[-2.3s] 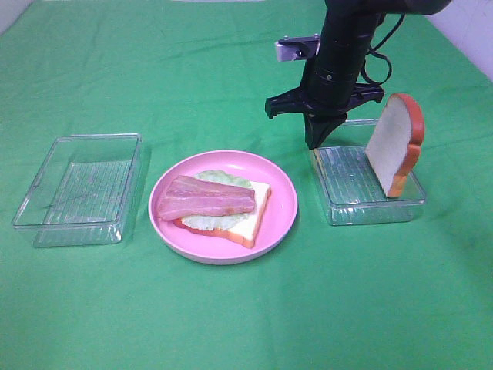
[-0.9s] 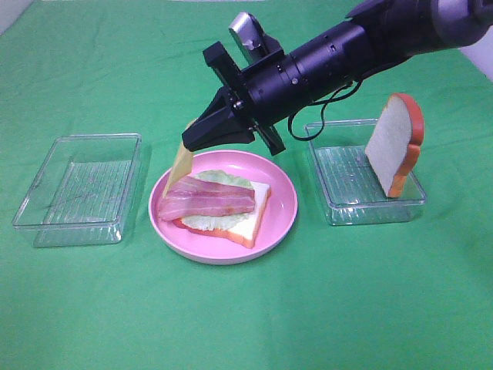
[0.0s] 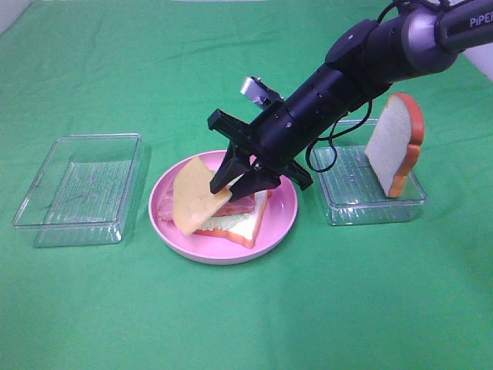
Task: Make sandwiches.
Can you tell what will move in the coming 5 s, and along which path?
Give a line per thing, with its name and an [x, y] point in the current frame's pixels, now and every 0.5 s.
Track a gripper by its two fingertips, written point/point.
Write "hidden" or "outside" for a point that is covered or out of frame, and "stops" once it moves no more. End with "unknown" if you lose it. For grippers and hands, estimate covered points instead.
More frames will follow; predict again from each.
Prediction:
yellow cheese slice: [197, 196] [197, 204] [198, 213] [198, 220] stops
white bread slice: [394, 144] [394, 144] [394, 144] [394, 144] [394, 144] [394, 144] [391, 100] [298, 75] [197, 123] [181, 178] [186, 191]
black robot gripper: [213, 192]/[230, 199] [279, 157]/[312, 161] [346, 122]/[394, 123] [399, 98]/[457, 96] [400, 115]/[442, 111] [401, 132]/[426, 126] [401, 88]/[428, 84] [316, 61]/[344, 63] [214, 109]/[242, 116] [195, 163]/[221, 172] [204, 174]/[234, 185]

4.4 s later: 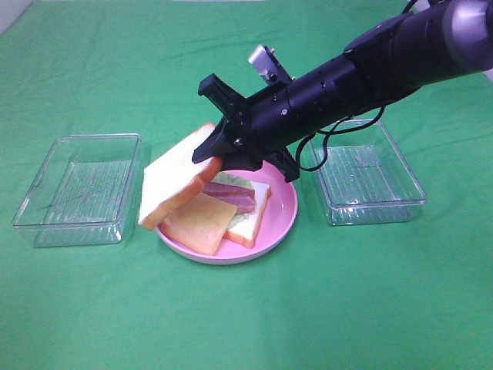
white bread slice: [180, 176] [185, 189] [191, 196] [197, 202] stops
black robot gripper: [194, 160]/[220, 168] [197, 174]/[226, 185] [243, 171]/[282, 174] [291, 167]/[341, 161] [365, 117]/[429, 106] [486, 198]/[491, 189] outside outside outside outside outside

